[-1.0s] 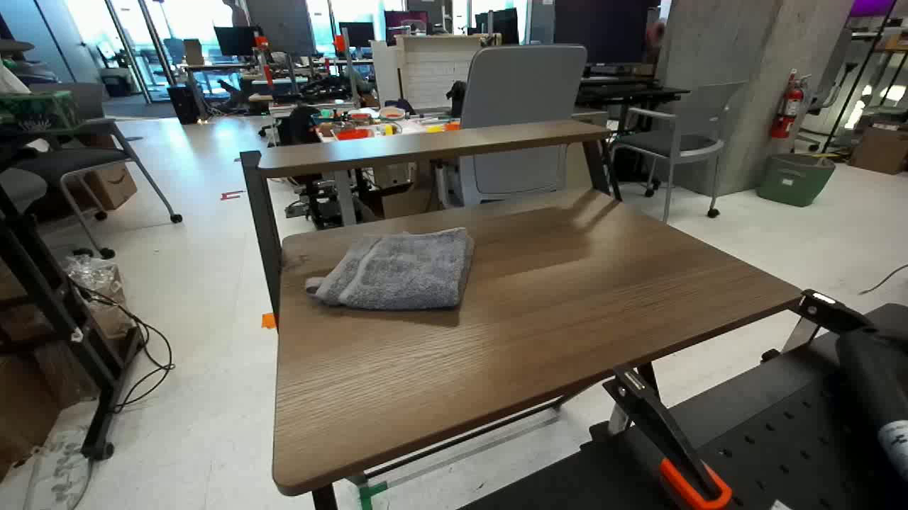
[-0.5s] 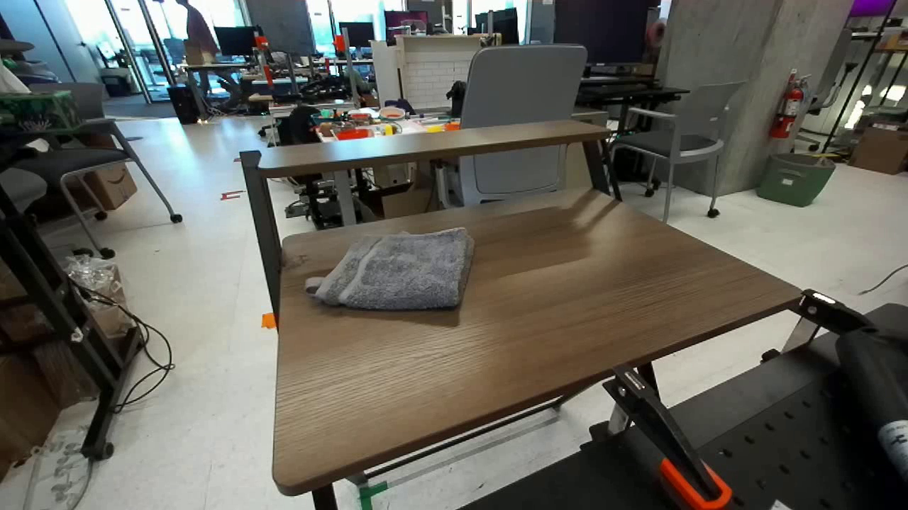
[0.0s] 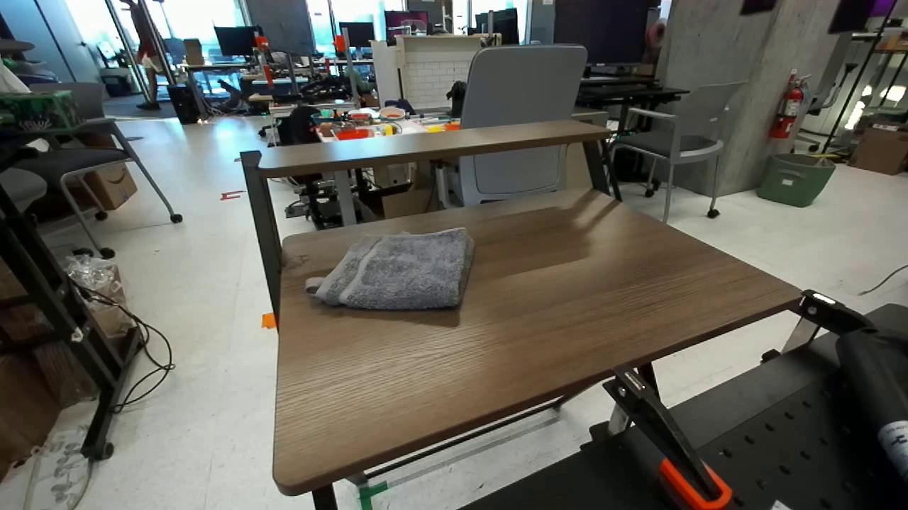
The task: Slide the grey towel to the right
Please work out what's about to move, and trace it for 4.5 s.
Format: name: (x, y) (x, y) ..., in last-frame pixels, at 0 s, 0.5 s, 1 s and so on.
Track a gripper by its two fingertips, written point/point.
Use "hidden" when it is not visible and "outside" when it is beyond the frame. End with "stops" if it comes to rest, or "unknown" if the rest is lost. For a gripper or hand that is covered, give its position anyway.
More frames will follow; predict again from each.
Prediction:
grey towel: (399, 271) (399, 271) (399, 271) (399, 271) (399, 271) (401, 270) (431, 266) (461, 261) (506, 257) (568, 262)
gripper: (850, 30)/(768, 13) (645, 79)/(570, 77) (528, 170)/(461, 182) (452, 218)/(390, 231) (415, 239)/(356, 253) (424, 256)/(367, 272) (443, 256)/(388, 271) (478, 250)/(423, 259) (528, 256)/(473, 251) (614, 259)/(555, 242)

